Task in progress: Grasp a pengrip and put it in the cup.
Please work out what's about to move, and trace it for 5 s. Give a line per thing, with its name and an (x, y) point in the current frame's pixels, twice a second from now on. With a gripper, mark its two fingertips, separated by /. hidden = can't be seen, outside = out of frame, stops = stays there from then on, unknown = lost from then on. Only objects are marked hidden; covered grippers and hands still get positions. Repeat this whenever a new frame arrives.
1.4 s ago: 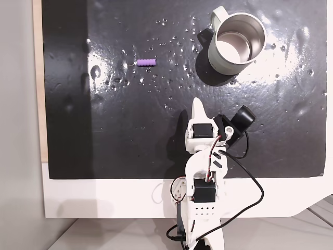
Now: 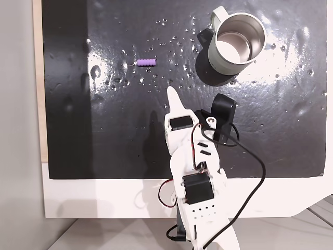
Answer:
purple pen grip: (146, 63) (146, 63) hidden hidden hidden hidden hidden (146, 22) (178, 31) (230, 35) (240, 37)
gripper: (175, 105)/(173, 88) (164, 91)/(163, 68) (147, 72)/(146, 47) (148, 77)/(148, 55) (147, 71)/(147, 53) (149, 68)/(149, 67) (147, 49)/(147, 48) (151, 24)/(151, 23) (185, 32)/(185, 31) (242, 35)/(243, 34) (246, 36)/(252, 21)

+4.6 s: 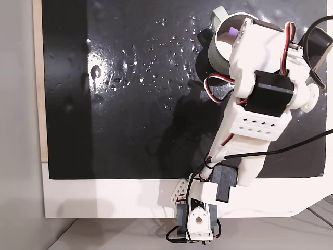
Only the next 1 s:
purple pen grip: (240, 35) (239, 37) (230, 49)
gripper: (244, 36)/(245, 35) (247, 37)/outside (248, 37)/outside

